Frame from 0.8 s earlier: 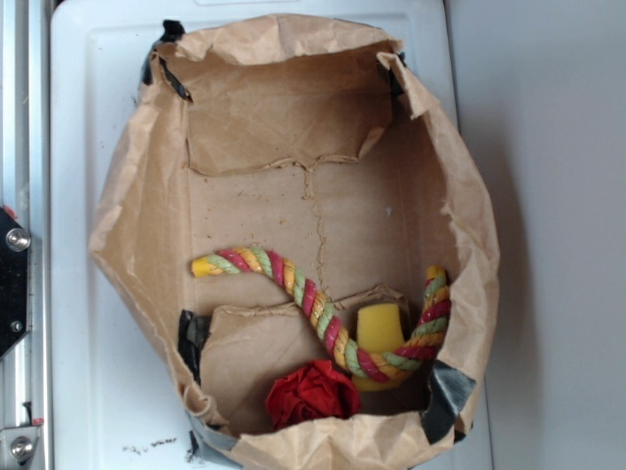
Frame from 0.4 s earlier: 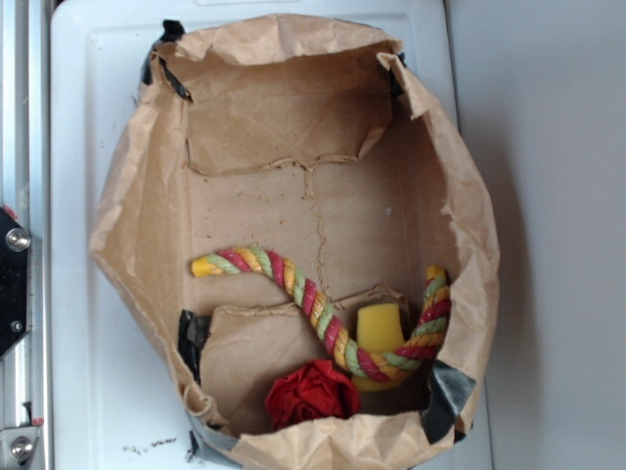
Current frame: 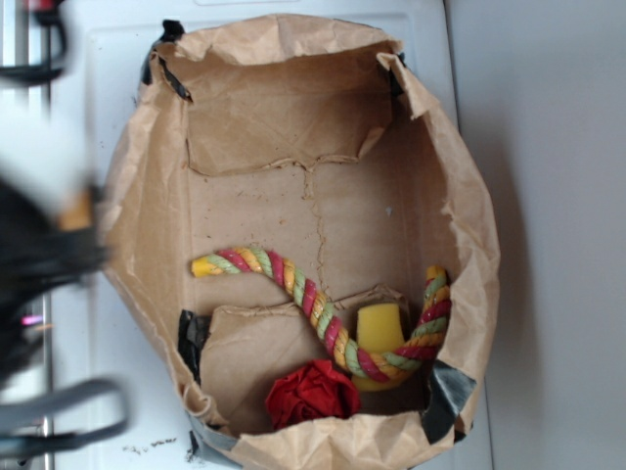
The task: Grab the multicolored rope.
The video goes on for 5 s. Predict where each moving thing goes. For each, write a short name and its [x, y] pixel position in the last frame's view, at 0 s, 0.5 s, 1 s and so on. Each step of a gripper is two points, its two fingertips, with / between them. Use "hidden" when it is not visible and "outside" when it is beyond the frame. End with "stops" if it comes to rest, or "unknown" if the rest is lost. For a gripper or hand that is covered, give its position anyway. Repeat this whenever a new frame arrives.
multicolored rope: [331, 321] [331, 321] [331, 321] [331, 321] [331, 321] [331, 321] [331, 321] [331, 321] [328, 321] [309, 308] [235, 269]
robot's right gripper: [65, 159]/[66, 311] [286, 148]/[263, 268] [360, 193]/[328, 293] [372, 280]/[325, 362] [366, 281]/[319, 360] [367, 280]/[319, 359] [376, 271]/[330, 344] [379, 287]/[333, 355] [367, 307]/[338, 351] [325, 278]/[311, 322] [278, 238]/[278, 289]

